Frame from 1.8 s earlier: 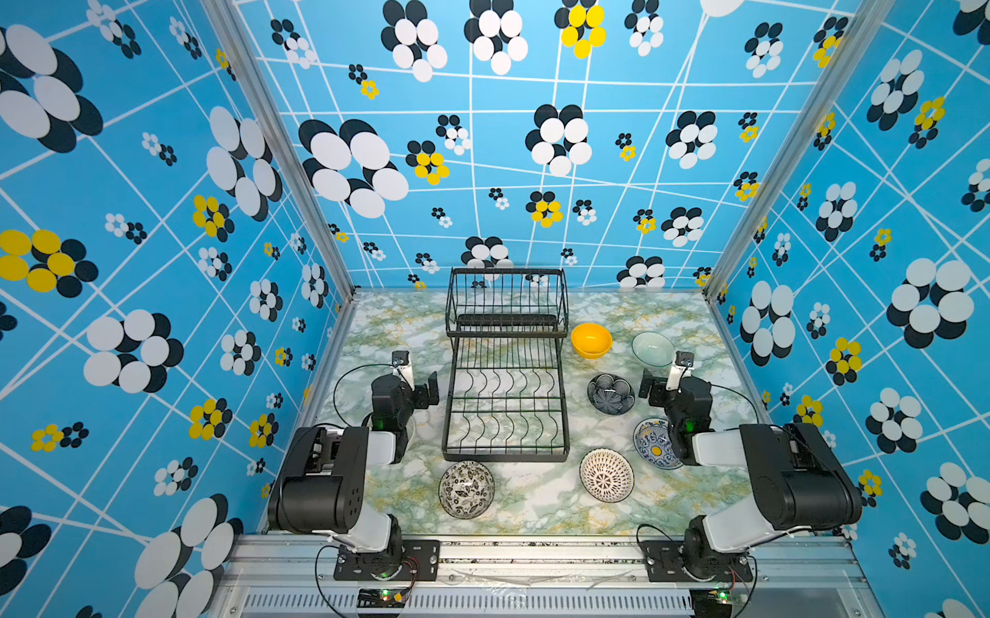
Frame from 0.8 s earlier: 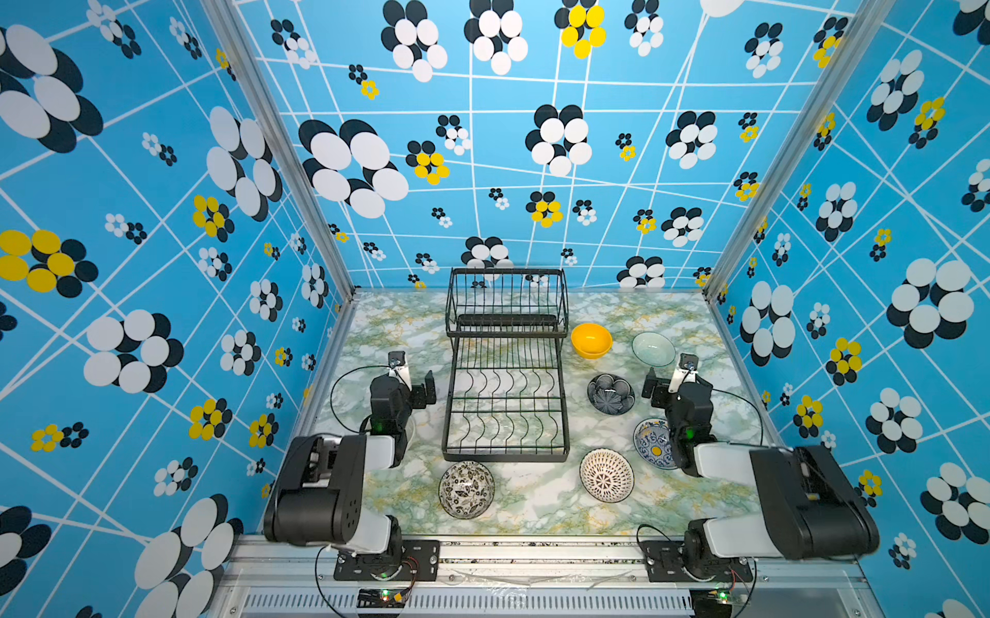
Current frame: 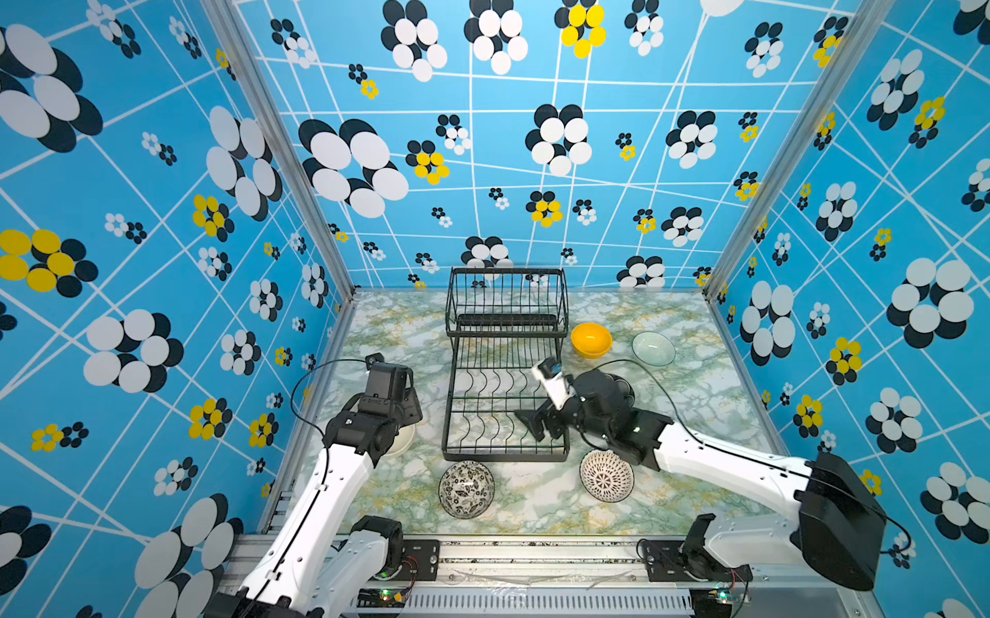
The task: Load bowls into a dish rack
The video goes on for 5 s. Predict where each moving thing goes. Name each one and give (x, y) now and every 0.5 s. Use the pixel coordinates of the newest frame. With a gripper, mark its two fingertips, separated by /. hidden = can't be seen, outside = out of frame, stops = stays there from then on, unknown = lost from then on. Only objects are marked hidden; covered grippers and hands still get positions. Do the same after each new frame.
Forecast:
plain white bowl: (393, 434) (393, 434) (393, 434) (393, 434) (393, 434) hidden hidden (475, 392) (497, 388) (526, 387) (537, 387)
robot's left gripper: (382, 409)/(410, 401) (401, 422)/(416, 418) (406, 426)/(417, 423) (410, 427)/(417, 425) (411, 427)/(414, 427) (408, 421)/(412, 420) (429, 397)/(432, 396) (482, 393)/(485, 393) (518, 388)/(520, 388) (540, 391)/(541, 391) (548, 393)/(549, 393)
robot's right gripper: (515, 413)/(543, 386) (492, 463)/(506, 423) (483, 481)/(496, 439) (482, 481)/(495, 440) (481, 478)/(496, 437) (484, 458)/(502, 421) (506, 421)/(529, 396) (511, 416)/(533, 392) (519, 425)/(541, 399) (530, 431)/(551, 403) (531, 426)/(553, 398)

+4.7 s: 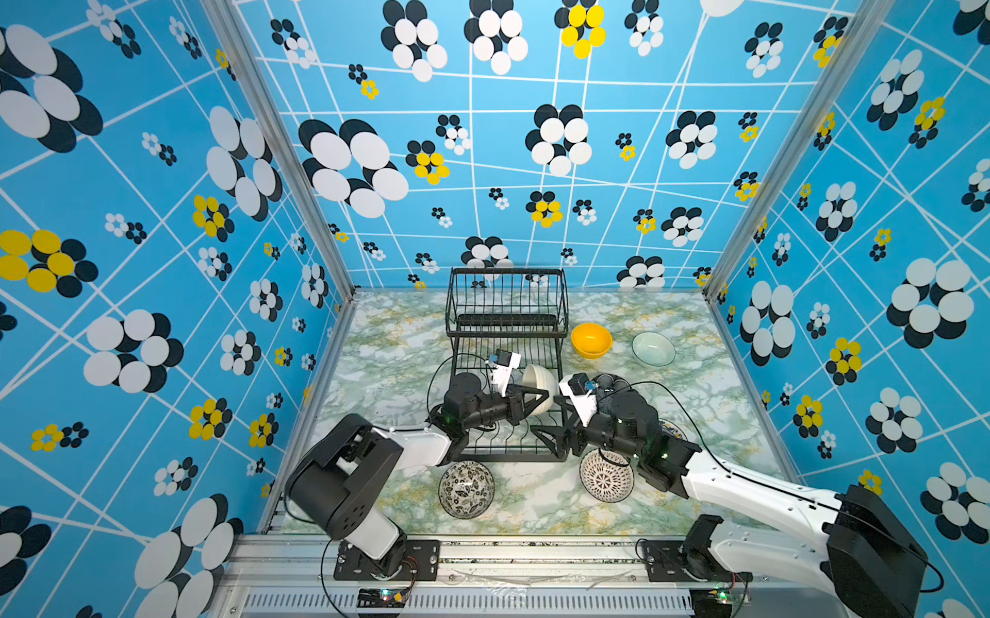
robot's left gripper: (547, 393)/(548, 394) (550, 383)/(551, 383) (549, 383)/(550, 384) (549, 384)/(550, 384) (545, 385)/(546, 385) (544, 377)/(544, 378) (543, 376)/(544, 376) (548, 375)/(549, 375) (542, 372)/(543, 372) stops

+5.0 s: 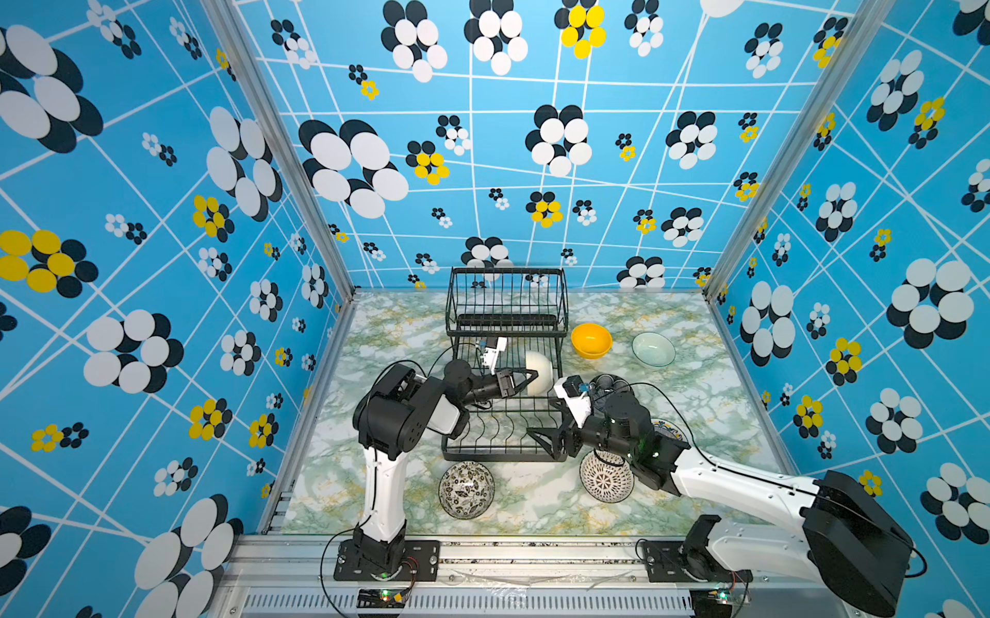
robot's left gripper: (536, 375)/(538, 374) (534, 375)/(535, 375) (530, 376)/(532, 376) (529, 374)/(532, 373) (525, 375)/(528, 374) (519, 380)/(523, 379) (510, 384)/(516, 383) (500, 391)/(507, 390) (480, 420)/(490, 420) (474, 481)/(487, 484) (487, 485)/(500, 488)
robot's right gripper: (527, 430)/(549, 402) (527, 431)/(548, 403) (527, 431)/(548, 403) (527, 431)/(548, 403) (527, 430)/(549, 403) (528, 429)/(550, 402) (528, 429)/(550, 402) (528, 428)/(550, 401) (523, 440)/(544, 409) (522, 471)/(537, 431) (533, 494)/(542, 449)

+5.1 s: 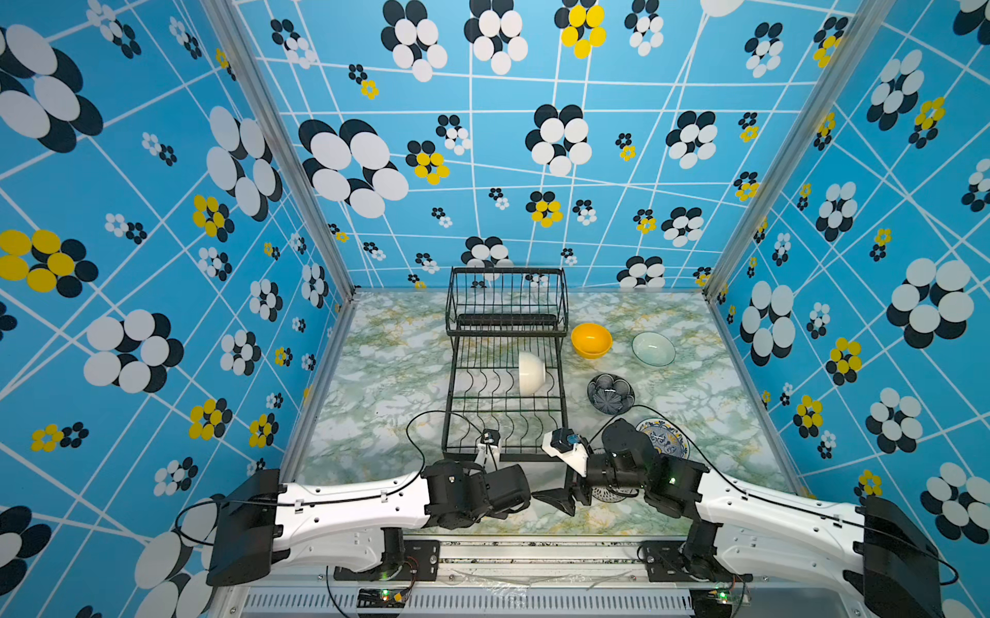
pink bowl with black floral interior: hidden hidden hidden hidden hidden hidden hidden (459, 420) (488, 400) (500, 393) (503, 390)
robot's left gripper: (487, 487)/(501, 489) (493, 488)/(504, 490) (490, 490)/(499, 492) (488, 491)/(494, 492) (480, 488)/(483, 489) (457, 481)/(459, 481) (428, 445)/(430, 445) (462, 410)/(464, 410) (487, 389)/(488, 389) (494, 384)/(495, 384) (497, 382)/(498, 382)
robot's right gripper: (533, 495)/(541, 450) (533, 495)/(541, 450) (533, 496)/(541, 450) (533, 497)/(541, 451) (533, 497)/(540, 451) (532, 497)/(540, 452) (527, 461)/(545, 428) (514, 414)/(544, 396) (509, 412)/(540, 395) (506, 407)/(537, 389) (504, 408)/(534, 389)

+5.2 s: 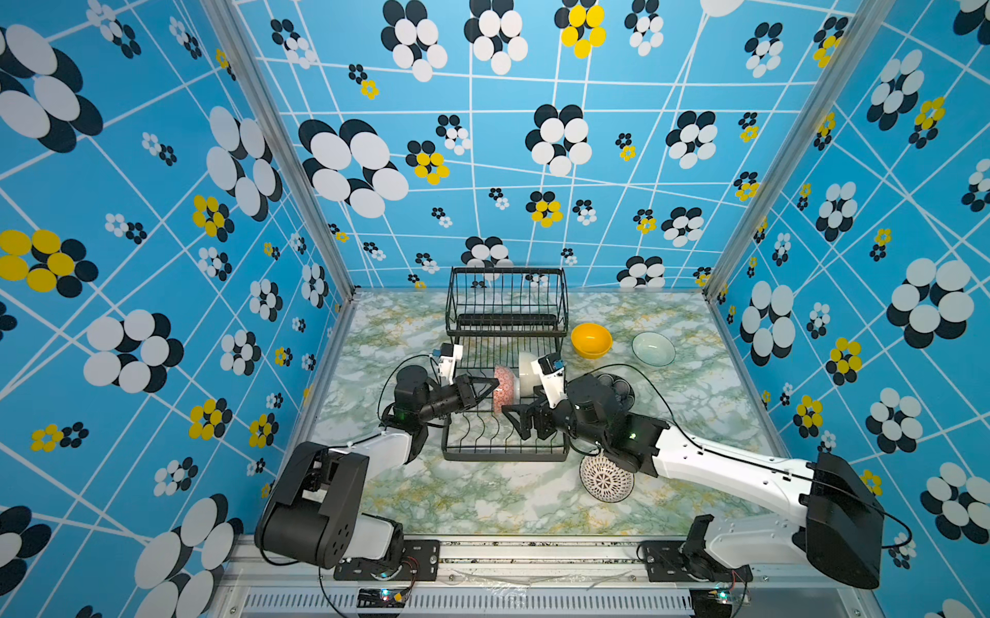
robot's left gripper: (497, 382)/(498, 382) (500, 381)/(500, 380) (494, 381)/(495, 380) (491, 376)/(492, 375) (492, 368)/(492, 368) (499, 364)/(500, 363) (505, 364)/(505, 363) (499, 364)/(499, 364) stops

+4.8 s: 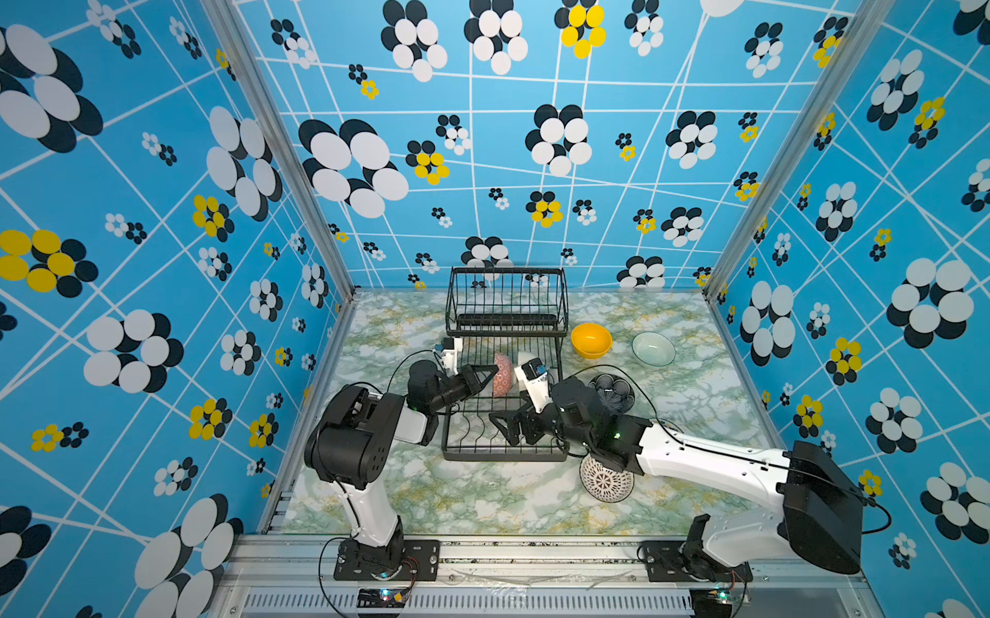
white bowl with brown lattice pattern: (606, 474) (606, 474) (606, 474) (606, 474) (606, 474) (606, 474) (606, 474) (603, 474) (599, 464) (600, 443) (578, 416)
robot's left gripper: (496, 370)/(498, 369) (495, 369)/(498, 367) (490, 376)/(494, 374) (479, 384)/(484, 381) (457, 402)/(472, 394) (461, 417)/(483, 411) (495, 427)/(525, 433) (497, 422)/(528, 429) (496, 421)/(528, 427) (503, 398)/(531, 386) (513, 397)/(520, 373)
robot's right gripper: (490, 417)/(519, 395) (490, 417)/(519, 395) (493, 417)/(523, 397) (504, 418)/(537, 403) (521, 421)/(555, 409) (563, 434)/(597, 432) (622, 463)/(642, 468) (624, 483)/(633, 486) (620, 480)/(623, 481) (627, 449)/(630, 449) (601, 412)/(604, 412)

